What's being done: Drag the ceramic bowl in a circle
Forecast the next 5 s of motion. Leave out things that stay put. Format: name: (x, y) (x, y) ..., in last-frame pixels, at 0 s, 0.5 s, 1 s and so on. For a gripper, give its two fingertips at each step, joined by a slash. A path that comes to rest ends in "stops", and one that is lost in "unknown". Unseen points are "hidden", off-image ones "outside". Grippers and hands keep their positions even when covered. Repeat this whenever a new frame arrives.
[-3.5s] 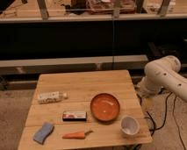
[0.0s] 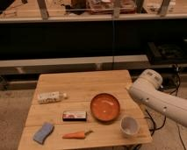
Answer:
robot's right gripper: (143, 106)/(127, 87) (141, 107)/(125, 89) (139, 107)/(122, 91) (136, 104)/(119, 90) (132, 101)/(113, 93) (127, 102)/(108, 96) (126, 99)/(108, 96) (125, 99)/(107, 98) (123, 101)/(107, 101) (122, 102)/(106, 102) (122, 102)/(105, 102)

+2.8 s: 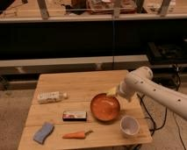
orange ceramic bowl: (105, 108) (105, 108) (104, 108) (103, 108) (103, 108) (102, 107) (102, 107) (101, 107) (100, 106) (99, 105) (98, 103)
robot's right gripper: (127, 100)/(108, 96) (125, 99)/(108, 97) (123, 101)/(107, 101) (122, 101)/(106, 101) (122, 102)/(105, 102) (121, 102)/(105, 101) (119, 102)/(107, 102) (116, 102)/(111, 102) (113, 99)/(112, 99) (107, 97)/(106, 97) (107, 95)/(105, 95)

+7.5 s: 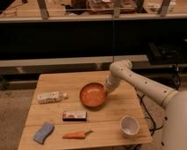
orange ceramic bowl: (93, 95) (94, 91) (102, 89) (110, 92) (114, 98) (106, 104) (98, 108) (89, 102) (92, 93) (103, 89) (115, 95)
black eraser with white label: (75, 116) (75, 116) (75, 116) (75, 116) (75, 116) (74, 116) (73, 117) (66, 118) stops
robot's right gripper: (107, 92)/(105, 92) (107, 89)/(105, 89) (117, 87)/(115, 86) (125, 91)/(123, 90) (129, 98)/(128, 98) (121, 104)/(119, 104) (111, 104)/(110, 104) (103, 99)/(101, 99) (103, 89)/(102, 88) (117, 87)/(116, 87) (132, 94)/(131, 93)

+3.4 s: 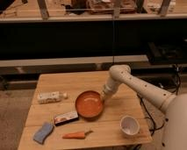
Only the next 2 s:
orange ceramic bowl: (89, 104) (90, 94) (100, 89) (114, 93) (118, 102)
robot's right gripper: (103, 101)/(102, 101) (102, 90)/(101, 90) (114, 87)/(113, 87) (131, 92)/(129, 92) (132, 102)/(130, 102)

